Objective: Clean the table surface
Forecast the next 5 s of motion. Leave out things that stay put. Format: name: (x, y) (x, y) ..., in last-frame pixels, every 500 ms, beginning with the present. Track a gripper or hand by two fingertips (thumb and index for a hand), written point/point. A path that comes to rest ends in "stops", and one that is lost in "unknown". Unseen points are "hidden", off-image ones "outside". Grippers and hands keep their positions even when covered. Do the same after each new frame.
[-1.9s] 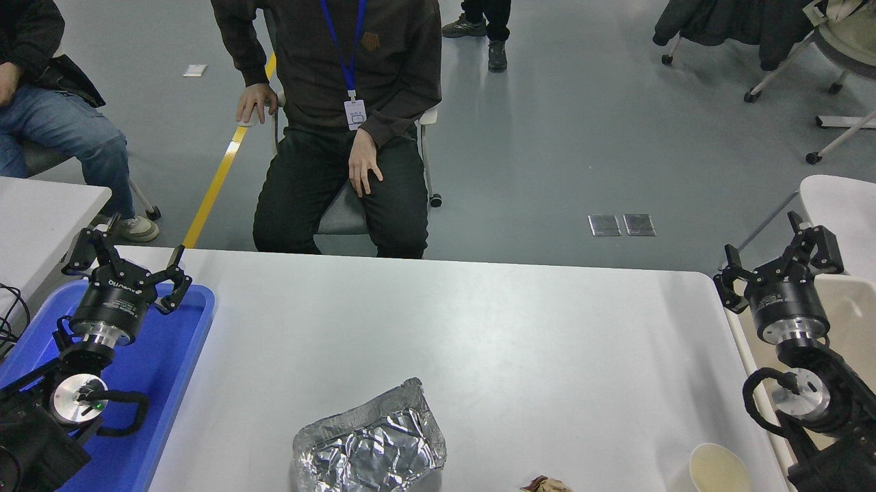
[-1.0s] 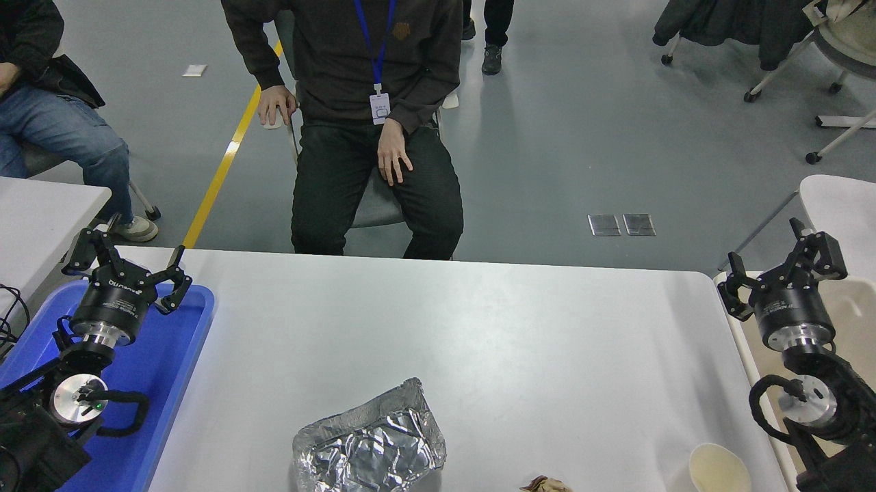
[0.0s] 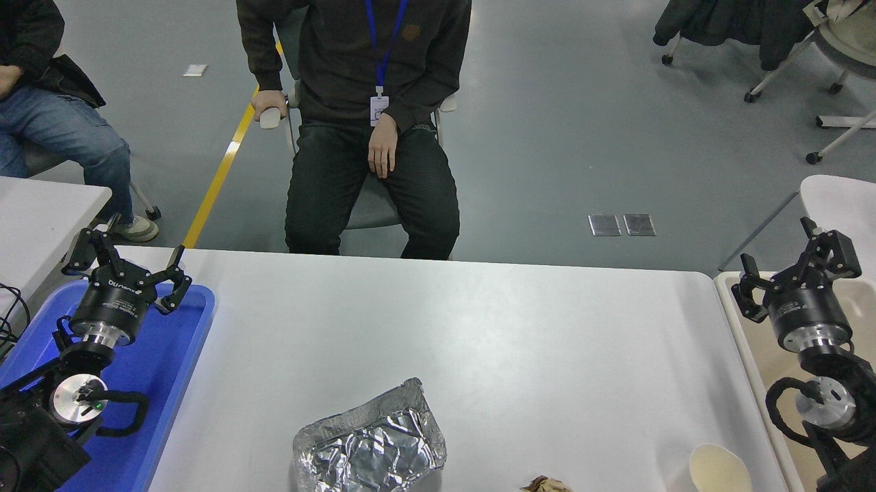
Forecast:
white paper cup: (709, 473) (709, 473) (709, 473) (709, 473) (709, 473) (709, 473) (709, 473) (709, 473) (709, 473) (720, 470) (723, 446)
left hand: (287, 109)/(282, 118) (287, 109)/(282, 118) (285, 109)/(279, 118) (286, 118)/(273, 129) (300, 122)/(284, 133) (316, 114)/(309, 127) (320, 111)/(316, 124) (322, 111)/(316, 124) (322, 111)/(316, 124) (322, 111)/(316, 124) (328, 115)/(322, 128)
right hand: (393, 169)/(385, 178) (392, 165)/(383, 172) (388, 166)/(378, 172) (393, 160)/(383, 167) (405, 150)/(396, 158) (417, 133)/(409, 140) (420, 125)/(413, 133) (420, 123)/(413, 131) stops
robot's right gripper: (811, 217)/(753, 250) (817, 213)/(759, 247) (775, 194)/(729, 235) (721, 210)/(704, 252) (664, 293)/(676, 319) (671, 391)/(704, 394) (704, 452)/(745, 438) (708, 467)/(750, 450) (706, 475)/(738, 459) (720, 466)/(720, 466) (720, 447)/(720, 447)

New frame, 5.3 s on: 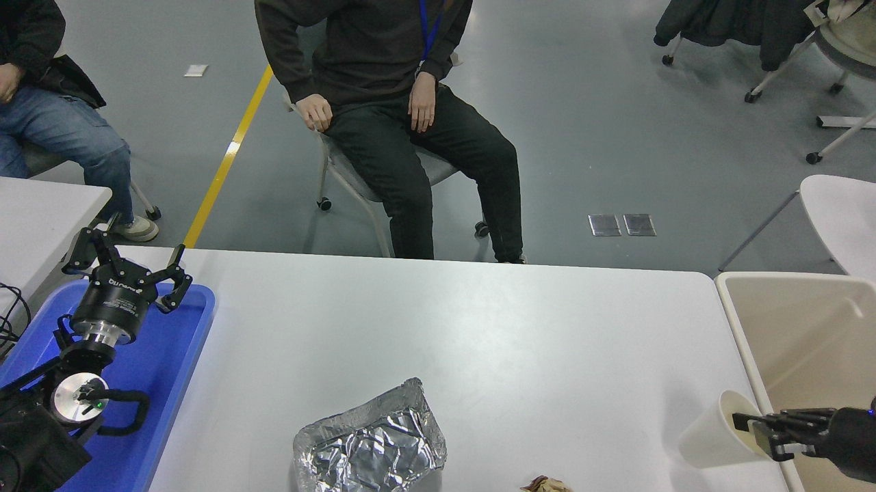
white paper cup: (725, 432) (761, 379) (803, 322) (849, 300) (863, 314) (870, 329) (873, 336) hidden (784, 421) hidden hidden
left hand: (331, 118)/(326, 130) (336, 123)/(331, 135) (340, 135)/(334, 149) (342, 151)/(335, 165) (341, 164)/(334, 178) (336, 177)/(327, 192) (325, 187)/(315, 202) (319, 189)/(309, 204) (329, 183)/(321, 198) (333, 170)/(324, 183) (315, 158)/(304, 169)
right hand: (431, 123)/(423, 131) (435, 130)/(425, 138) (440, 144)/(430, 152) (447, 161)/(436, 168) (448, 176)/(437, 183) (446, 193)/(435, 200) (437, 211)/(425, 219) (431, 220)/(419, 227) (441, 206)/(429, 211) (446, 182)/(433, 188) (426, 171)/(414, 178)
robot's right gripper: (729, 422)/(729, 422) (764, 376)/(764, 376) (807, 308)/(807, 308) outside outside outside outside outside outside outside outside

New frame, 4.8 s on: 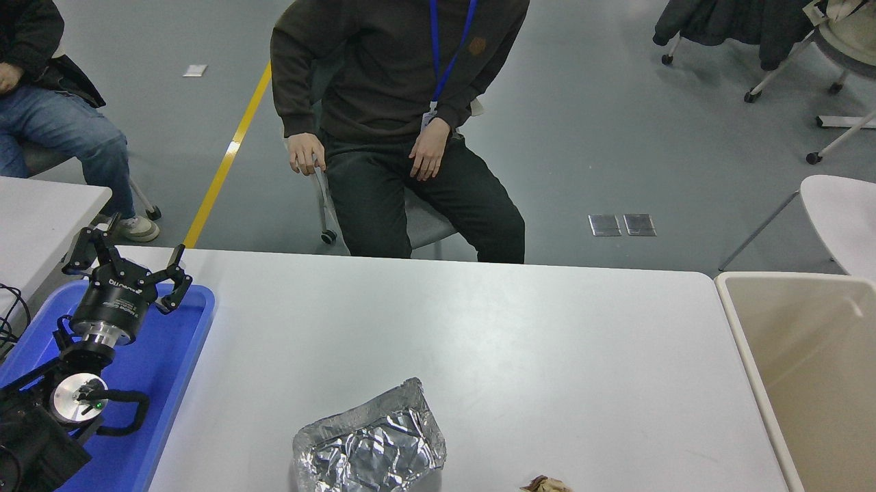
left hand: (323, 163)/(311, 174) (305, 151)/(295, 163) (298, 146)/(290, 159) stops
right hand: (435, 174)/(423, 180) (414, 168)/(401, 175) (407, 165)/(394, 171) stops
robot's right gripper: outside outside outside/(863, 253) (843, 199)/(777, 234) (792, 208)/(727, 238) (755, 206)/(694, 239) (661, 190)/(623, 239) (587, 187)/(563, 239) (472, 276)/(487, 310) (425, 366)/(463, 362) (407, 410)/(448, 385)

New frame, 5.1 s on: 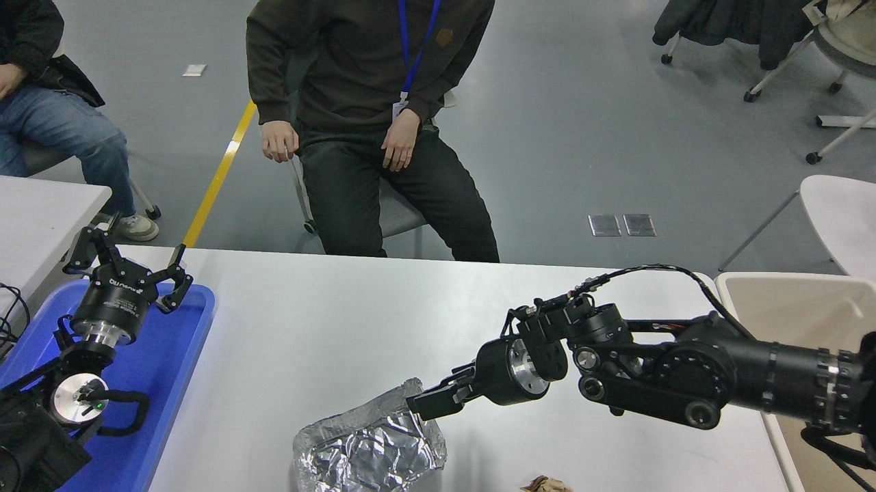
aluminum foil tray: (370, 446) (370, 446) (370, 446) (370, 446) (367, 444) (354, 432) (349, 399) (370, 345) (430, 287) (547, 240) (668, 217)
robot's right gripper: (404, 409)/(446, 382) (394, 422)/(441, 395) (405, 443)/(452, 420) (417, 444)/(447, 431) (431, 441)/(431, 441) (400, 431)/(400, 431) (411, 390)/(411, 390) (428, 334)/(428, 334) (486, 283)/(486, 283) (605, 247)/(605, 247) (718, 241)/(718, 241)

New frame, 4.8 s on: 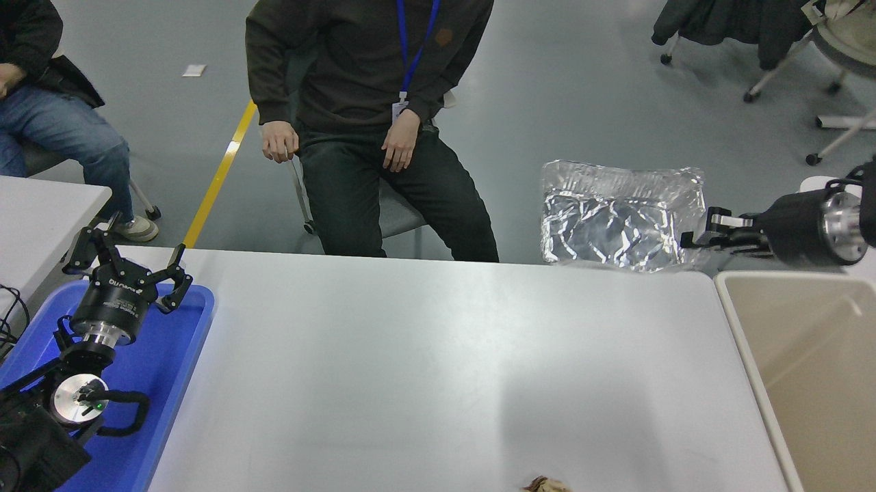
aluminum foil tray: (624, 217) (743, 217) (820, 235) (858, 270) (854, 320) (847, 353) (848, 358) (851, 357) hidden hidden hidden
left hand: (297, 146)/(289, 160) (291, 151)/(279, 161) (290, 152)/(276, 160) (291, 152)/(275, 160) (296, 156)/(281, 164) (304, 169)/(291, 178) (317, 189)/(305, 198) (318, 193)/(306, 202) (307, 184)/(293, 194) (304, 179)/(291, 190) (306, 175)/(294, 185)
right hand: (408, 165)/(396, 172) (408, 165)/(396, 172) (408, 165)/(396, 172) (411, 164)/(399, 172) (399, 152)/(395, 168) (397, 150)/(399, 171) (409, 162)/(412, 183) (409, 168)/(411, 189) (396, 168)/(398, 188) (390, 165)/(391, 185) (396, 155)/(398, 174)
robot's right gripper: (680, 239)/(680, 239) (783, 248)/(783, 248) outside outside outside outside outside outside outside outside outside

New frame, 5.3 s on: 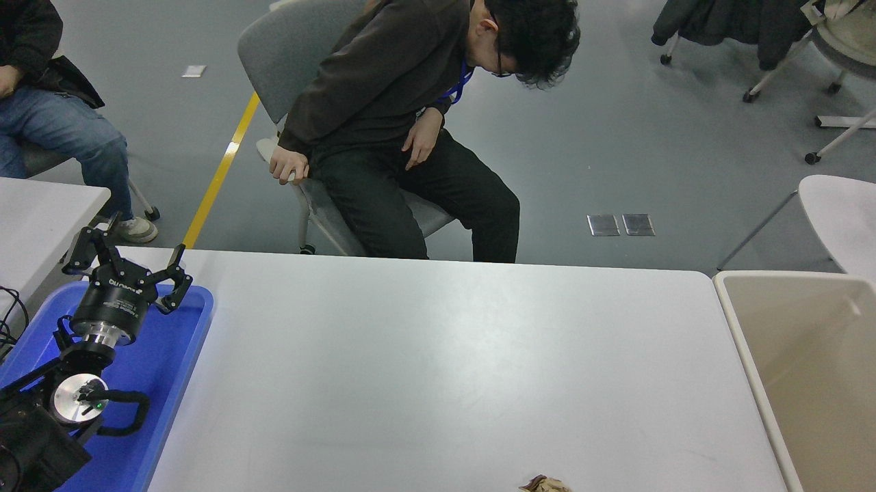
left hand: (307, 174)/(296, 183) (300, 175)/(289, 183) (299, 174)/(285, 183) (287, 178)/(271, 187) (289, 178)/(275, 187) (297, 160)/(283, 170) (317, 147)/(304, 156) (324, 143)/(309, 151) (314, 149)/(298, 156) (297, 154)/(283, 159) (279, 156)/(267, 159)
right hand: (402, 150)/(407, 169) (402, 154)/(409, 174) (398, 162)/(401, 182) (387, 178)/(388, 197) (385, 185)/(386, 204) (389, 167)/(391, 186) (404, 144)/(406, 162) (411, 133)/(413, 151) (404, 142)/(405, 162) (389, 155)/(389, 174) (372, 161)/(371, 180)
robot's right gripper: outside outside outside/(806, 248) (827, 223)/(761, 252) (808, 220)/(743, 248) (793, 220)/(731, 249) (761, 211)/(708, 250) (704, 228)/(671, 277) (627, 274)/(618, 322) (585, 318)/(600, 346) (554, 404)/(585, 401)

